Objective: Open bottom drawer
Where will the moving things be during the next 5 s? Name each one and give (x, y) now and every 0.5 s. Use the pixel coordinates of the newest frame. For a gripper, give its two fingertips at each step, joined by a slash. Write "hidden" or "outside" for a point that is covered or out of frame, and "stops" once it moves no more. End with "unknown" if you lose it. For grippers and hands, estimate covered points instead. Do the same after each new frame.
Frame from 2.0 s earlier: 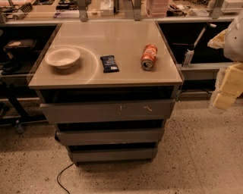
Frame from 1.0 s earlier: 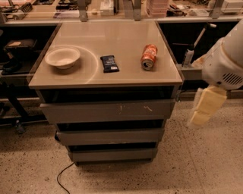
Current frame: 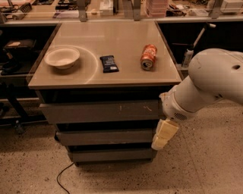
robot gripper with yellow fingers: (155, 149)/(160, 96) (143, 164)/(149, 115) (129, 176)/(138, 132) (120, 181)/(131, 141) (119, 184)/(130, 145) (117, 184)/(129, 150) (117, 184)/(129, 152) (118, 180)/(129, 151) (119, 177)/(130, 150) (119, 174)/(130, 149) (120, 172)/(131, 149)

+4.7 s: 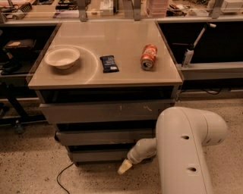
gray drawer: (113, 152) (113, 152) (113, 152) (113, 152) (113, 154) (113, 158) (114, 165) (114, 166) (114, 167) (114, 169) (114, 171)
robot gripper with yellow fingers: (120, 173)/(130, 149) (120, 172)/(131, 148) (120, 170)/(131, 147) (120, 172)/(129, 149) (122, 176)/(130, 153) (126, 183)/(134, 161) (134, 192)/(142, 173) (133, 192)/(140, 174) (129, 192)/(136, 173) (135, 192)/(141, 177) (141, 192)/(146, 181)

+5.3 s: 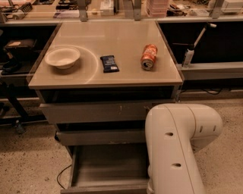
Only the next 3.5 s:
gray drawer: (114, 172) (114, 172) (114, 172) (114, 172) (114, 172) (114, 175) (114, 178) (114, 180)
robot gripper with yellow fingers: (147, 192)/(152, 184) (146, 192)/(152, 184) (145, 192)/(151, 182) (140, 192)/(146, 183) (135, 192)/(140, 183) (137, 192)/(143, 188) (139, 192)/(145, 192) (139, 192)/(145, 192)

